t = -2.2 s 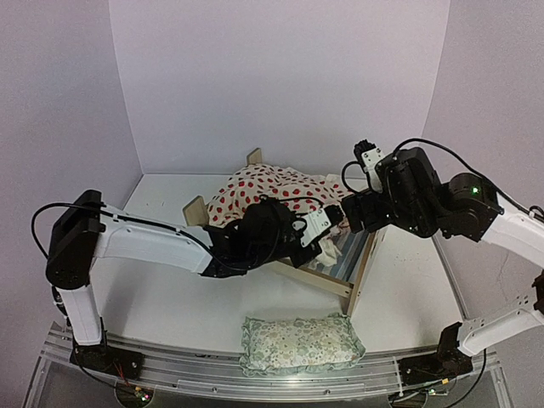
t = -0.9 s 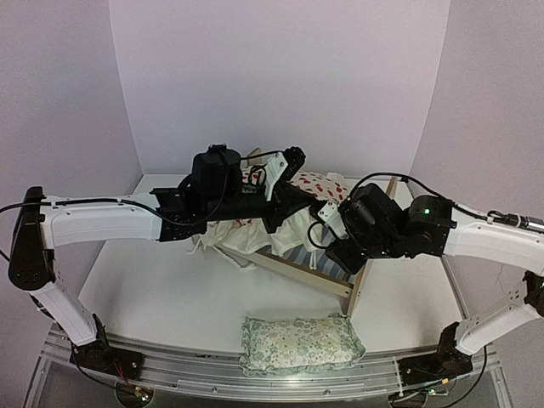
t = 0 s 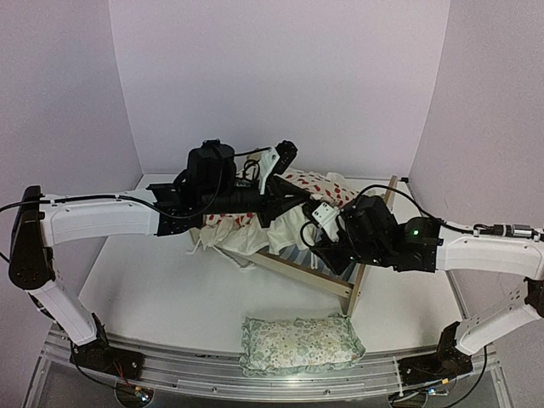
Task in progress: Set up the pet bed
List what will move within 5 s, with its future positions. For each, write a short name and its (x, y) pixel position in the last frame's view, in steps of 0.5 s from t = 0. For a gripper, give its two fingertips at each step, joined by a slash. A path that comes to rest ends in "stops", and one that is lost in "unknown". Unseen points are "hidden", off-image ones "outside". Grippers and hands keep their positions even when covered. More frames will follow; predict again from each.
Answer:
strawberry-print ruffled cushion: (279, 212) (279, 212) (280, 213) (285, 216) (289, 222) stops
robot's left gripper: (308, 197)/(308, 197) (306, 198)/(306, 198) (311, 201)/(311, 201) (327, 226)/(327, 226) (328, 240)/(329, 243) (307, 246)/(315, 257) (301, 266)/(305, 282) (295, 285)/(299, 300) (321, 313)/(329, 326) (334, 313)/(344, 321) (336, 317)/(336, 317)
robot's right gripper: (312, 249)/(322, 238) (313, 244)/(314, 244) (333, 230)/(333, 230) (360, 225)/(360, 225) (357, 252)/(358, 252) (351, 260)/(352, 260) (331, 282)/(340, 278) (326, 282)/(340, 275) (338, 280)/(352, 272) (351, 279)/(365, 272) (350, 290)/(365, 281)

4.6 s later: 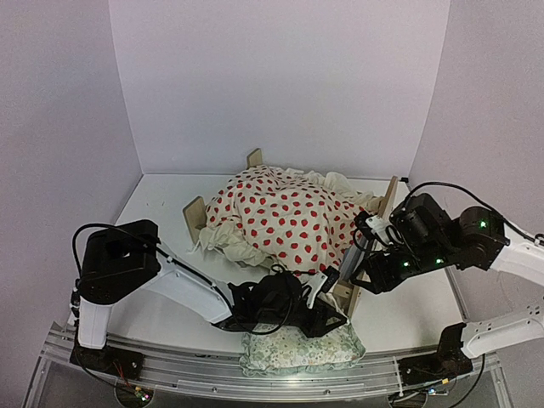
strawberry-print ruffled cushion: (288, 224) (288, 225) (289, 223) (290, 221) (291, 219) (289, 216) (285, 212) (286, 212) (287, 213) (290, 215) (294, 218)
robot's left gripper: (336, 313)/(345, 320) (332, 317)/(332, 317) (323, 303)/(323, 303) (325, 291)/(325, 291) (348, 232)/(348, 232) (349, 207)/(349, 207) (361, 183)/(361, 183) (366, 180)/(367, 181) (376, 185)/(376, 186) (381, 210)/(382, 210) (360, 255)/(361, 256)
robot's right gripper: (352, 279)/(367, 271) (346, 296)/(361, 287) (336, 314)/(351, 305) (330, 307)/(345, 295) (343, 267)/(360, 255) (362, 262)/(379, 250) (362, 264)/(379, 252) (362, 265)/(379, 253) (362, 268)/(380, 257) (370, 263)/(388, 253) (364, 266)/(382, 254)

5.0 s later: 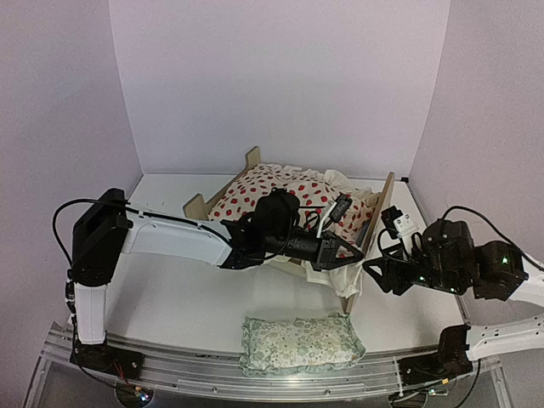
strawberry-print ruffled cushion: (294, 218) (294, 219) (294, 219) (294, 219) (299, 214) (304, 207) stops
wooden pet bed frame: (296, 229) (296, 229) (296, 229) (296, 229) (302, 224) (310, 217) stops
robot's left gripper: (360, 255)/(361, 256) (336, 254)/(338, 256) (318, 269)/(333, 292) (356, 251)/(372, 280) (361, 251)/(363, 252) (367, 248)/(373, 252) (350, 246)/(369, 272) (300, 290)/(306, 316) (324, 281)/(329, 306) (338, 282)/(344, 304) (352, 283)/(357, 304)
robot's right gripper: (364, 266)/(382, 254) (349, 263)/(368, 251) (359, 259)/(380, 249) (404, 247)/(429, 244) (412, 251)/(437, 247) (405, 258)/(431, 253) (394, 250)/(421, 244) (376, 245)/(403, 237) (381, 241)/(408, 234) (386, 242)/(412, 234) (386, 244)/(412, 236)

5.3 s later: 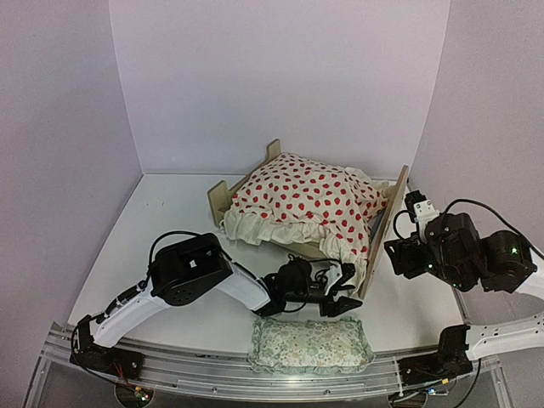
robot's left gripper: (355, 286)/(359, 303) (359, 288)/(362, 300) (358, 292)/(358, 295) (354, 295)/(354, 295) (345, 294)/(345, 294) (345, 299)/(345, 299) (344, 304)/(344, 304) (345, 303)/(345, 303) (346, 305)/(347, 307) (347, 300)/(349, 316) (346, 287)/(352, 304)
robot's right gripper: (386, 245)/(411, 237) (385, 247)/(411, 238) (385, 248)/(410, 240) (381, 250)/(407, 241) (366, 269)/(388, 263) (359, 289)/(375, 287) (350, 287)/(363, 287) (345, 293)/(356, 292) (342, 292)/(350, 292) (347, 290)/(348, 290) (367, 289)/(369, 289)

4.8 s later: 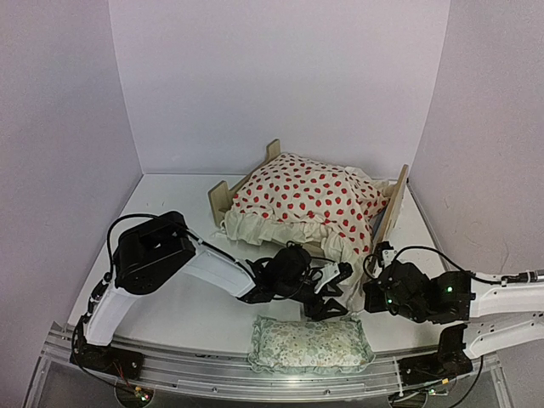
robot's left gripper: (340, 295)/(345, 312) (350, 287)/(356, 302) (350, 286)/(358, 302) (348, 291)/(353, 302) (340, 295)/(347, 310) (343, 300)/(343, 301) (344, 310)/(344, 310) (350, 308)/(350, 308) (361, 305)/(361, 305) (362, 311)/(362, 311) (363, 309)/(363, 309)
robot's right gripper: (365, 287)/(366, 287) (370, 292)/(372, 291) (370, 292)/(374, 291) (370, 293)/(374, 292) (367, 289)/(370, 289) (364, 289)/(367, 288) (349, 295)/(361, 292) (358, 277)/(377, 276) (379, 289)/(392, 288) (379, 291)/(391, 291) (369, 302)/(381, 299)

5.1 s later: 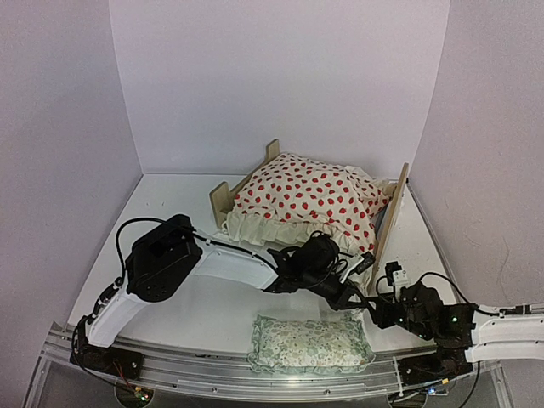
robot's left gripper: (365, 304)/(365, 305) (364, 299)/(364, 299) (360, 280)/(360, 280) (362, 282)/(362, 282) (363, 282)/(363, 282) (366, 278)/(366, 278) (365, 280)/(365, 280) (364, 282)/(364, 282) stops
robot's right gripper: (365, 301)/(379, 297) (364, 297)/(377, 292) (363, 299)/(375, 294) (354, 287)/(366, 281) (371, 294)/(386, 289) (361, 303)/(376, 297) (359, 290)/(374, 285) (362, 283)/(375, 279) stops

